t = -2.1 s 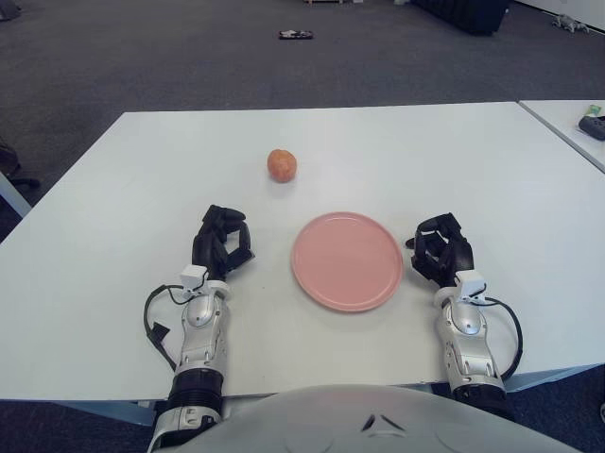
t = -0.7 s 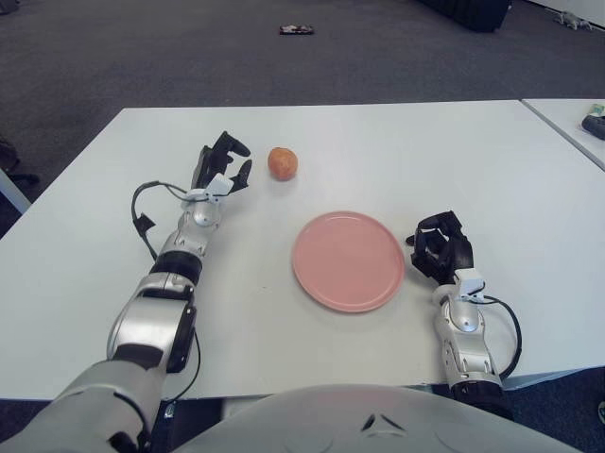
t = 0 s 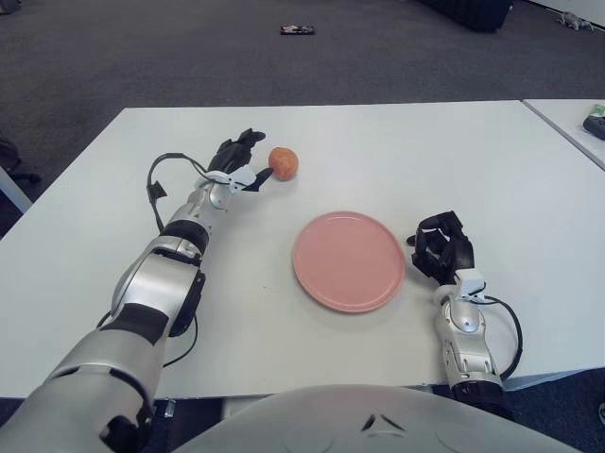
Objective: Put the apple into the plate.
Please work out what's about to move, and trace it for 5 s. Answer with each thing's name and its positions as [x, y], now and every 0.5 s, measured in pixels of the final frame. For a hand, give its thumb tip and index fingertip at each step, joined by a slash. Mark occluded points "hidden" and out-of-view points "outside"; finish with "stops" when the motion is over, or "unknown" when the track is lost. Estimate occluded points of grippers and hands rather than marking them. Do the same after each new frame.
red apple: [282, 165] [282, 165] [283, 165] [285, 163] [285, 164] [285, 168] [285, 175] [287, 182] [290, 186] stops
left robot hand: [273, 169]/[265, 136] [286, 180]/[276, 135] [298, 190]/[289, 146] [303, 192]/[294, 148] [304, 186]/[293, 150] [300, 176]/[295, 156] [296, 175]/[294, 163] [296, 181]/[294, 175] [299, 187]/[296, 184] [298, 189]/[296, 181] [301, 190]/[299, 178]

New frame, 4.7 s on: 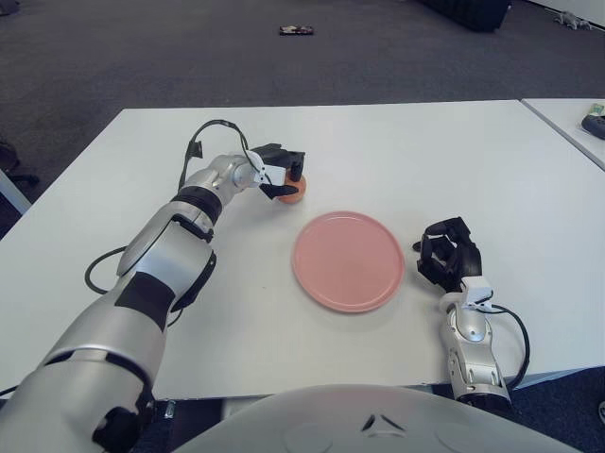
red apple: [291, 187] [294, 184] [296, 181] [299, 178] [300, 179] [302, 179] [299, 179] [293, 178] [288, 176] stops
left robot hand: [298, 190]/[296, 180] [303, 191]/[302, 176] [308, 192]/[307, 171] [313, 193]/[313, 167] [317, 194]/[316, 168] [320, 194]/[319, 169] [317, 195]/[316, 167] [300, 195]/[300, 162] [284, 195]/[285, 157] [280, 195]/[280, 151] [280, 196]/[281, 152]
right robot hand: [424, 236]/[425, 230] [425, 237]/[426, 232] [426, 238]/[427, 233] [426, 239]/[427, 234] [426, 239]/[428, 234] [426, 239]/[428, 234] [427, 239]/[429, 235] [429, 241]/[431, 236] stops

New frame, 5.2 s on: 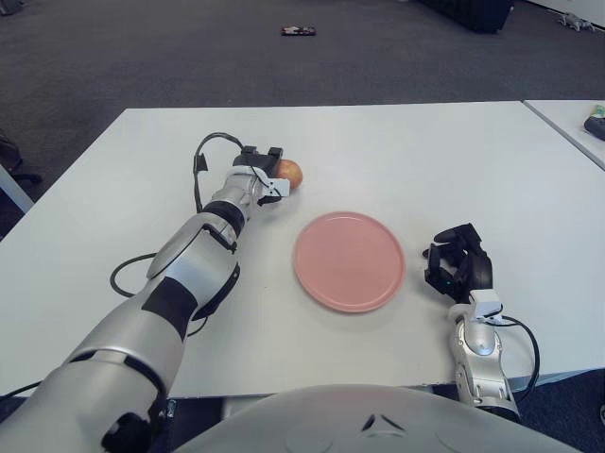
left robot hand: [281, 196]/[282, 156] [289, 197]/[294, 155] [306, 198]/[309, 157] [309, 198]/[312, 159] [305, 198]/[310, 171] [294, 197]/[304, 174] [284, 197]/[299, 178] [280, 198]/[296, 179] [278, 198]/[294, 180] [278, 198]/[292, 177] [284, 192]/[296, 168]

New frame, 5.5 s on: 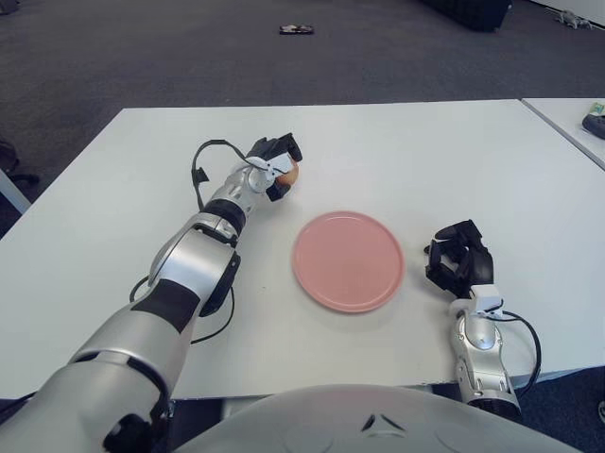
red apple: [283, 171] [292, 157] [315, 154] [337, 190] [339, 230] [334, 245] [335, 247] [337, 250] [341, 254] [342, 256] [355, 253]
left robot hand: [289, 186]/[300, 160] [299, 173]/[310, 146] [320, 174]/[335, 144] [335, 212]/[359, 186] [332, 251]/[363, 234] [324, 264]/[359, 254] [325, 265]/[360, 257] [329, 272]/[369, 253] [337, 285]/[388, 244] [338, 294]/[394, 233] [343, 269]/[387, 198]

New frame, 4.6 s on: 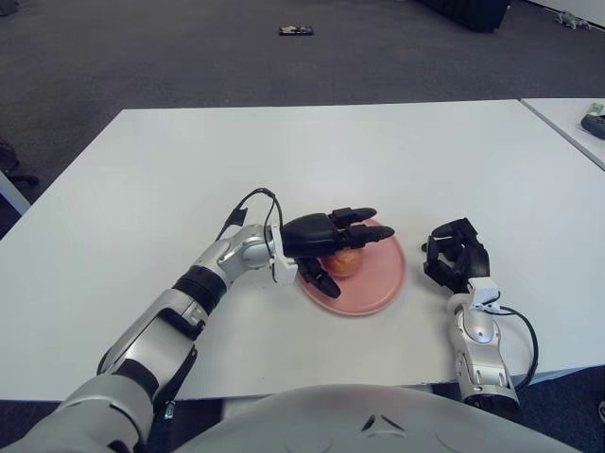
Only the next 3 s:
red apple: [342, 256] [358, 253] [379, 252] [376, 254] [368, 261] [373, 264] [374, 259]
left robot hand: [338, 295]/[394, 231] [344, 262]/[385, 190] [316, 207]/[331, 131] [279, 190]/[278, 124] [259, 186]/[258, 158] [258, 189]/[259, 180] [261, 193]/[262, 186]

